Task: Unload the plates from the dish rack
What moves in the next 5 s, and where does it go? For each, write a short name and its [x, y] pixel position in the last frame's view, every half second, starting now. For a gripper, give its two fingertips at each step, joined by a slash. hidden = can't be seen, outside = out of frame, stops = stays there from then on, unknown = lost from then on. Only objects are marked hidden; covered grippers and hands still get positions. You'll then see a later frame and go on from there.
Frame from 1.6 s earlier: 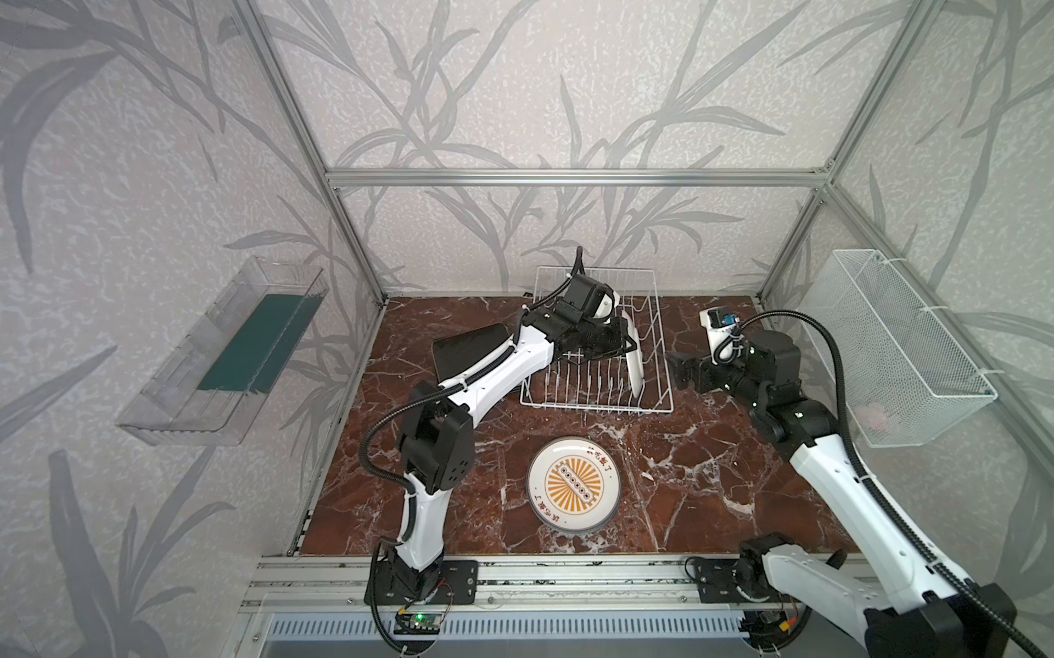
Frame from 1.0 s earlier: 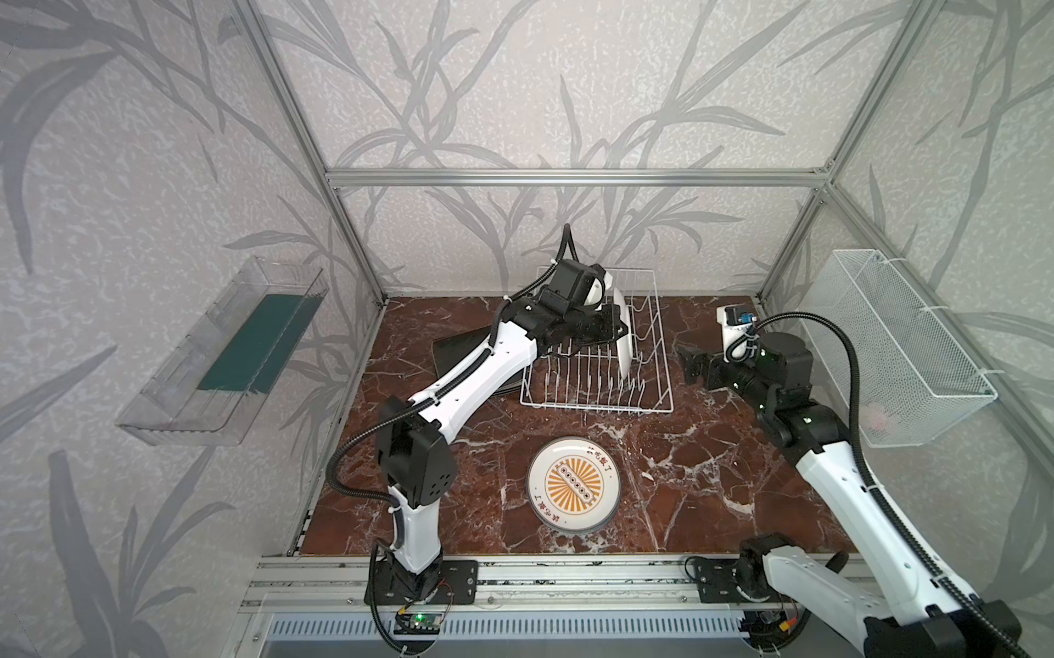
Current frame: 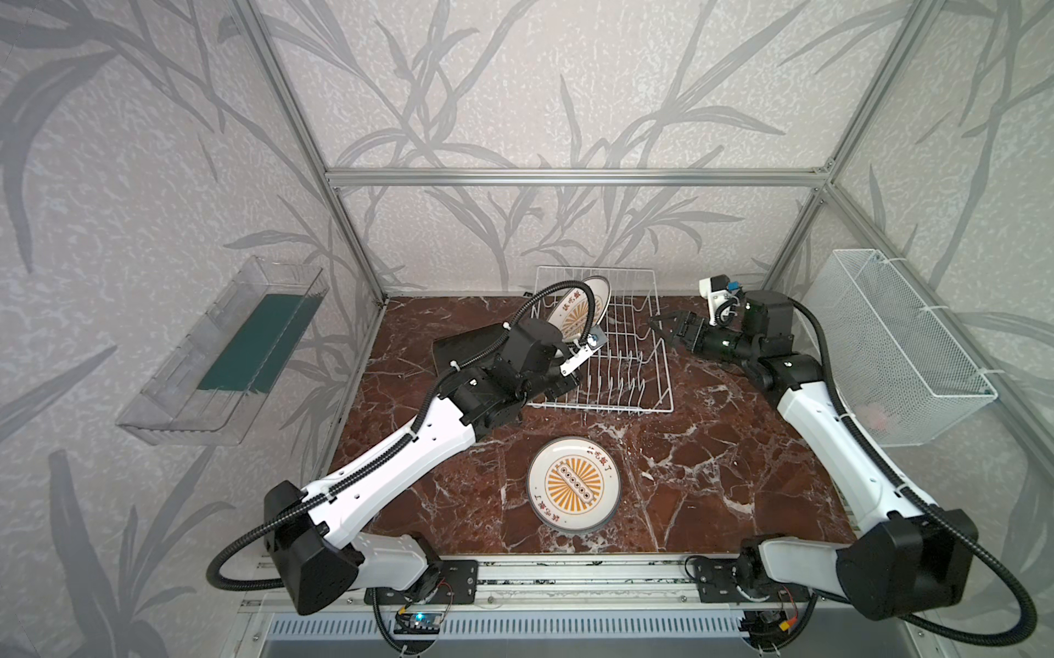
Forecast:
white plate with orange sunburst: [576, 313] [577, 333] [577, 346] [576, 347] [584, 349] [592, 351] [597, 353] [592, 357] [588, 366] [577, 403] [561, 456]
robot's left gripper: [573, 350]/[574, 352] [571, 369]/[572, 371] [568, 376]/[568, 378] [566, 371]/[567, 382] [513, 338]/[539, 356] [543, 355]/[562, 361] [560, 351]/[569, 353] [563, 357]/[566, 358] [560, 364]/[562, 364] [547, 389]/[548, 389] [532, 454]/[533, 454]
robot's right gripper: [648, 321]/[669, 332] [617, 327]/[633, 336] [604, 334]/[610, 338] [607, 337]/[609, 339] [633, 330]/[634, 331] [634, 335]/[635, 336] [628, 341]/[629, 341] [624, 344]/[625, 343] [621, 346]/[629, 342] [633, 350]/[658, 332] [637, 360]/[664, 340]

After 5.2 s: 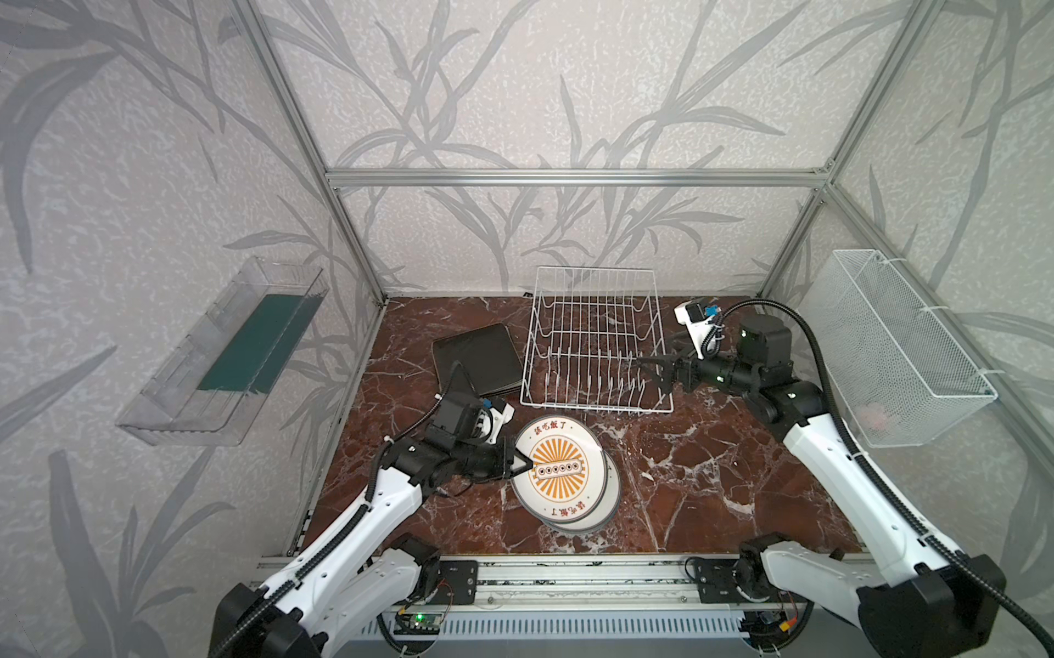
robot's left gripper: [530, 466]/[531, 465] [538, 475]/[540, 474] [542, 476]/[548, 474] [531, 478]/[562, 466] [523, 476]/[558, 467] [521, 458]/[559, 451] [465, 393]/[512, 394] [392, 410]/[439, 400] [383, 420]/[425, 404] [394, 386]/[435, 375] [399, 394]/[439, 383]
robot's right gripper: [638, 361]/[665, 341] [640, 361]/[667, 342] [638, 360]/[666, 342] [637, 359]/[665, 341] [637, 359]/[665, 343] [639, 357]/[669, 341] [673, 340]/[713, 336] [722, 392]/[765, 409] [706, 390]/[748, 399] [684, 387]/[724, 387] [683, 385]/[724, 384]

